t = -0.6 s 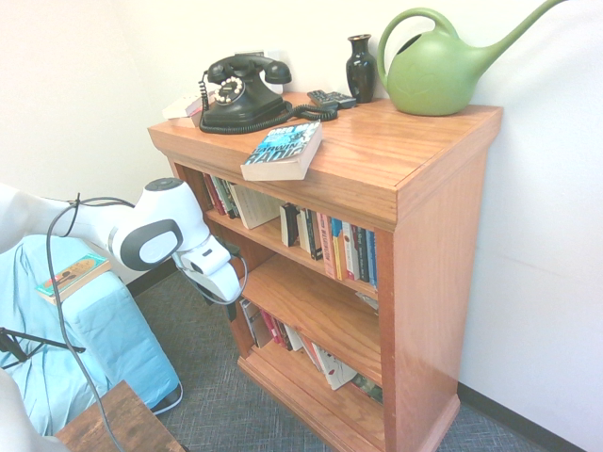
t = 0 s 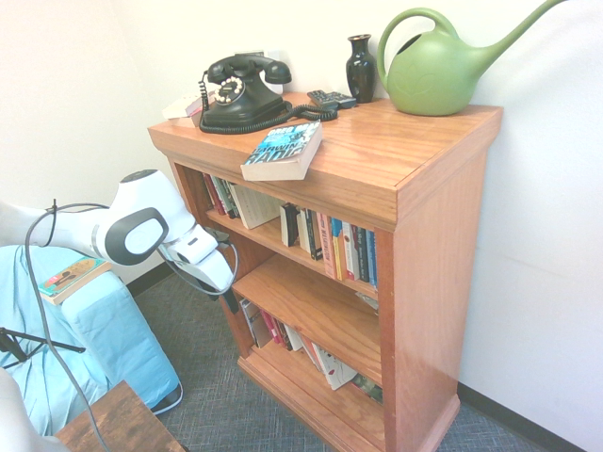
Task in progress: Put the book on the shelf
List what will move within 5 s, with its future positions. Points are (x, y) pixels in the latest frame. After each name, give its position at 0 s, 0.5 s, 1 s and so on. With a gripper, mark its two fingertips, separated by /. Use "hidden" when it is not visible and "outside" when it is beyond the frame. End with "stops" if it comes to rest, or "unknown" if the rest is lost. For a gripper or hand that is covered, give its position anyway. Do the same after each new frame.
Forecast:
blue paperback book: (283, 152) (283, 152) (283, 152) (283, 152) (283, 152) (283, 152) (283, 151) (280, 152) (251, 162) (204, 192) (182, 220)
gripper: (235, 308)/(217, 297) (241, 278)/(227, 277) (271, 206)/(262, 232) (273, 150)/(272, 190) (283, 142)/(283, 181) (293, 134)/(292, 173) (300, 138)/(299, 172) (297, 155)/(296, 171) (276, 175)/(276, 183) (167, 221)/(166, 225) (191, 255)/(188, 256)

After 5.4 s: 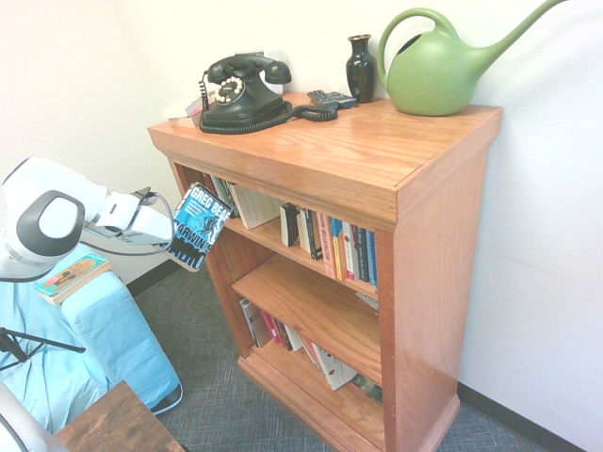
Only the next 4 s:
blue paperback book: (195, 227) (224, 236) (229, 229) (233, 222) (238, 215) (243, 212) (250, 214) (254, 216) (255, 217)
gripper: (198, 255)/(194, 255) (226, 263)/(222, 263) (234, 254)/(229, 254) (242, 243)/(238, 243) (241, 234)/(236, 234) (246, 231)/(241, 231) (253, 236)/(248, 235) (251, 234)/(247, 234) (251, 232)/(241, 232)

